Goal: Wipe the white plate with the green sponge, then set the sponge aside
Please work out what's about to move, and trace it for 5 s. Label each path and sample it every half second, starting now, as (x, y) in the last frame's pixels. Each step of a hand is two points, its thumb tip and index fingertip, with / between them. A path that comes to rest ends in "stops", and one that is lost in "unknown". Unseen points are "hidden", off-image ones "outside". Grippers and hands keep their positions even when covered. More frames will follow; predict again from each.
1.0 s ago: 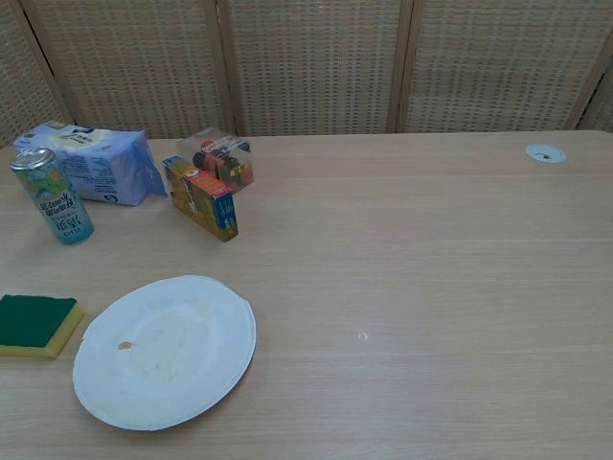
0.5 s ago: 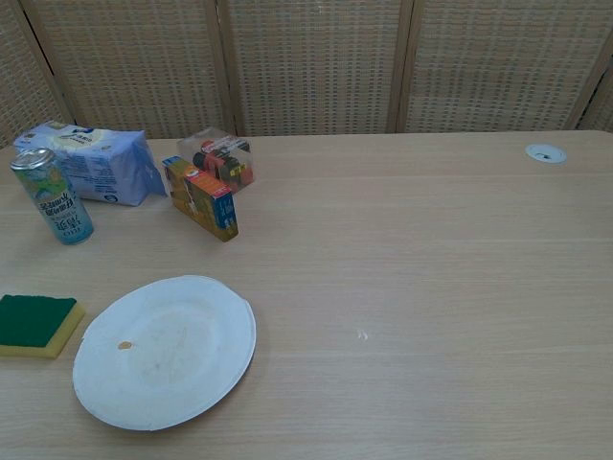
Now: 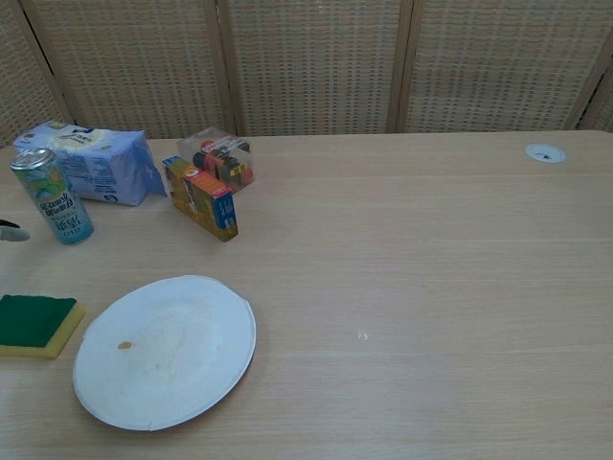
green and yellow sponge: (34, 326) (34, 326) (31, 324) (55, 266) (112, 291) (126, 311) (133, 326) (148, 315) (139, 316) (132, 290) (146, 309)
white plate: (165, 353) (165, 353) (165, 353) (165, 353) (165, 353) (165, 353) (163, 361) (165, 365) (165, 362) (164, 353) (164, 353)
silver robot hand: (0, 321)/(28, 236) (6, 347)/(57, 275) (13, 349)/(53, 297) (36, 291)/(89, 244) (84, 301)/(145, 270) (96, 317)/(158, 290) (104, 331)/(164, 306) (118, 320)/(179, 296) (109, 320)/(170, 297) (102, 296)/(161, 272) (116, 310)/(176, 295)

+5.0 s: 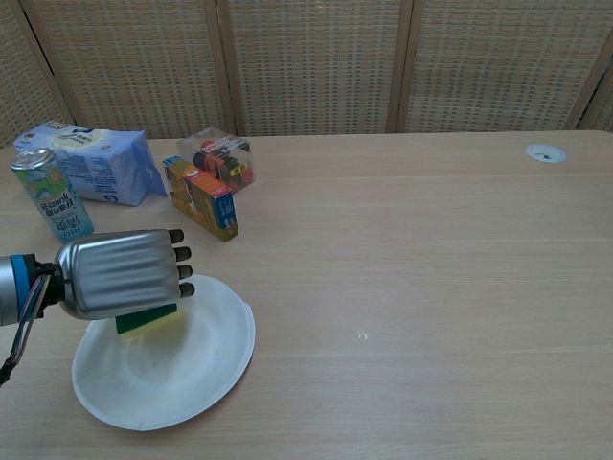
green and yellow sponge: (146, 309) (147, 324) (144, 318) (150, 316) (161, 310) (155, 348) (150, 357) (152, 328) (149, 337) (143, 273) (63, 260)
white plate: (164, 353) (164, 352) (159, 349) (162, 349) (168, 351) (170, 350) (161, 342) (160, 341) (159, 339) (167, 345) (169, 346)
silver robot hand: (116, 310)/(176, 295) (117, 324)/(179, 316) (113, 318)/(175, 309) (119, 317)/(181, 305) (131, 313)/(191, 293) (124, 358)/(190, 326) (122, 371)/(186, 332) (125, 348)/(184, 305) (125, 356)/(178, 311) (121, 297)/(170, 247) (43, 283)/(89, 235)

